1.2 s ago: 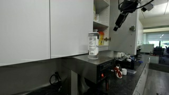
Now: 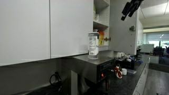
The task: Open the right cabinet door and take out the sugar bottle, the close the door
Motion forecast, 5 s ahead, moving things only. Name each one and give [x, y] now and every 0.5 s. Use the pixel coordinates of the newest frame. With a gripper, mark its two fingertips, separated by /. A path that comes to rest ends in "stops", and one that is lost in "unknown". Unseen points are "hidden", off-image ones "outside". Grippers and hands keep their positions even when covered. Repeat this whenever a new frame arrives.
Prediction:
light grey cabinet door: [123, 26] [123, 26] [123, 26] [123, 26] [123, 26] [123, 26] [123, 26] [121, 26] [117, 27] [114, 26] [109, 26]
gripper: [129, 16]/[122, 20] [135, 13]/[127, 16] [139, 12]/[129, 15] [143, 12]/[132, 15] [148, 11]/[136, 15] [146, 11]/[135, 15] [140, 13]/[130, 16] [133, 17]/[124, 20] [125, 19]/[118, 22] [116, 21]/[111, 25] [109, 22]/[106, 26]

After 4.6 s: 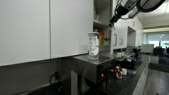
light grey cabinet door: [113, 26] [108, 26] [106, 26] [104, 26] [103, 25] stops
gripper: [114, 22]/[110, 25] [108, 23]/[105, 26] [104, 22]/[101, 26] [101, 21]/[99, 24] [101, 21]/[99, 24] [99, 22]/[97, 25] [99, 22]/[97, 25] [106, 24]/[103, 27] [112, 23]/[109, 26] [118, 26]/[115, 27] [122, 27]/[119, 27]

